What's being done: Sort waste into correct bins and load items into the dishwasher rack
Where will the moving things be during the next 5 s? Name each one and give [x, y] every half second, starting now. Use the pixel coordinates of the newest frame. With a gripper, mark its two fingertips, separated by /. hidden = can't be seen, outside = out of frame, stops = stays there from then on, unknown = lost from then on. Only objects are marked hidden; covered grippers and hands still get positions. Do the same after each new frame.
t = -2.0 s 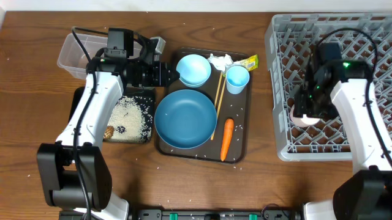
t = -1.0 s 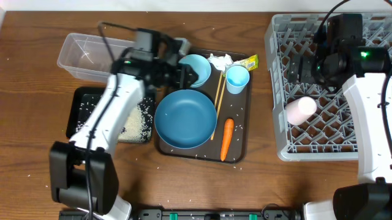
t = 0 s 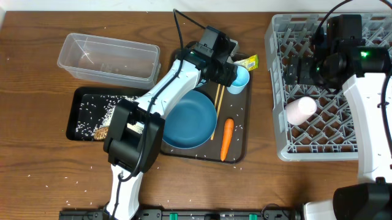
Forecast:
light blue cup: [237, 79] [239, 83] [242, 88] [233, 76] [221, 61] [220, 59] [218, 60] [216, 60] [230, 56] [264, 64] [293, 103]
robot's left gripper: [221, 69]/[235, 76] [228, 77]/[232, 79] [232, 80]/[233, 81] [223, 67]/[223, 67] [211, 55]/[211, 55] [212, 55]/[212, 55] [211, 55]/[212, 55] [211, 55]/[211, 55] [214, 56]/[214, 56] [206, 60]/[207, 60] [178, 77]/[181, 77]
robot's right gripper: [286, 75]/[319, 78] [285, 75]/[319, 78] [285, 76]/[319, 78] [278, 69]/[310, 69] [243, 57]/[259, 43] [227, 72]/[237, 55] [215, 76]/[224, 60] [214, 71]/[220, 61] [224, 67]/[230, 59] [260, 69]/[273, 66] [285, 116]/[303, 118]

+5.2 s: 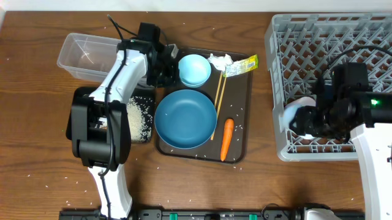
light blue cup: [301, 120] [305, 125] [309, 130] [313, 135] stops
robot's left gripper: [174, 84]/[179, 83] [173, 90]/[177, 89] [173, 89]/[177, 89] [173, 89]/[178, 89] [173, 89]/[178, 89] [173, 90]/[181, 90] [185, 79]/[198, 81] [181, 80]/[194, 81] [181, 74]/[197, 75] [177, 75]/[193, 76] [159, 71]/[178, 69]
robot's right gripper: [293, 126]/[313, 128] [316, 133]/[337, 138] [304, 135]/[325, 140] [293, 120]/[325, 128] [292, 74]/[324, 78] [249, 60]/[279, 55] [225, 60]/[251, 57] [206, 62]/[229, 61] [210, 64]/[232, 66] [213, 61]/[231, 65] [198, 76]/[208, 76]

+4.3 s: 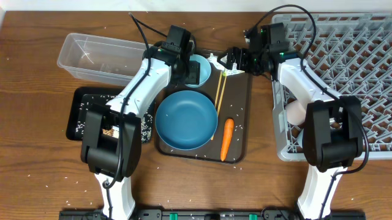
small light blue bowl: [194, 71] [198, 73] [201, 75] [203, 77] [200, 79] [196, 81] [203, 73] [243, 45] [314, 20] [352, 15] hidden
dark blue plate: [186, 120] [186, 120] [186, 120] [186, 120] [185, 124] [185, 128] stops
yellow-green snack wrapper: [241, 66] hidden hidden hidden hidden hidden hidden [233, 81] stops
robot's left gripper: [181, 75]/[197, 77] [161, 70]/[178, 69] [158, 72]/[178, 70] [155, 74]/[180, 72] [155, 72]/[182, 69] stops
robot's right gripper: [219, 60]/[239, 64] [200, 72]/[215, 73] [200, 79]/[209, 79] [196, 78]/[210, 77] [204, 69]/[224, 69] [207, 85]/[208, 85] [217, 81]/[217, 81] [259, 34]/[259, 34] [361, 14]/[361, 14] [373, 22]/[373, 22] [370, 28]/[370, 28]

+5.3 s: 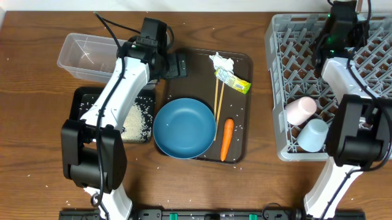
small light blue bowl: hidden [344, 28] [331, 36] [323, 43] [319, 47] stops
dark blue plate: [184, 128] [184, 128] [184, 128] [184, 128] [184, 128] [184, 128] [184, 128] [184, 128] [187, 130] [191, 132] [194, 129]
robot's right gripper: [369, 26]/[369, 26] [365, 28]/[365, 28] [336, 39]/[343, 37] [303, 39]/[321, 31] [266, 39]/[287, 29] [228, 75]/[245, 63] [217, 84]/[231, 74] [213, 96]/[225, 88] [200, 117]/[211, 106] [210, 112]/[210, 112] [221, 84]/[221, 84]

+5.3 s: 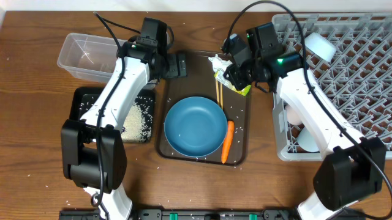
dark blue plate: [195, 126] [196, 126] [197, 126] [204, 111] [263, 64] [326, 33] [369, 29] hidden hidden hidden hidden
robot's right gripper: [224, 77]/[230, 73] [209, 110]/[218, 104] [213, 110]/[213, 110] [225, 90]/[225, 90] [295, 40]/[295, 40] [378, 21]/[378, 21] outside outside outside outside outside

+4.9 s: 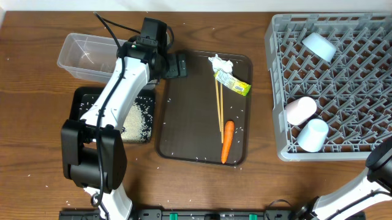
dark blue plate: hidden hidden [391, 55] hidden hidden [388, 54] [374, 58] [363, 66] stops
robot's left gripper: [155, 72]/[182, 69] [155, 72]/[182, 69] [155, 72]/[182, 69] [155, 72]/[182, 69] [155, 72]/[182, 69] [155, 72]/[182, 69] [155, 72]/[182, 69] [155, 72]/[182, 69] [155, 72]/[182, 69] [156, 73]/[184, 69] [210, 65]/[233, 69]
robot's right gripper: outside outside outside outside outside outside [340, 22]/[369, 7] [298, 24]/[331, 16] [254, 49]/[278, 41] [263, 40]/[284, 35] [309, 26]/[339, 20]

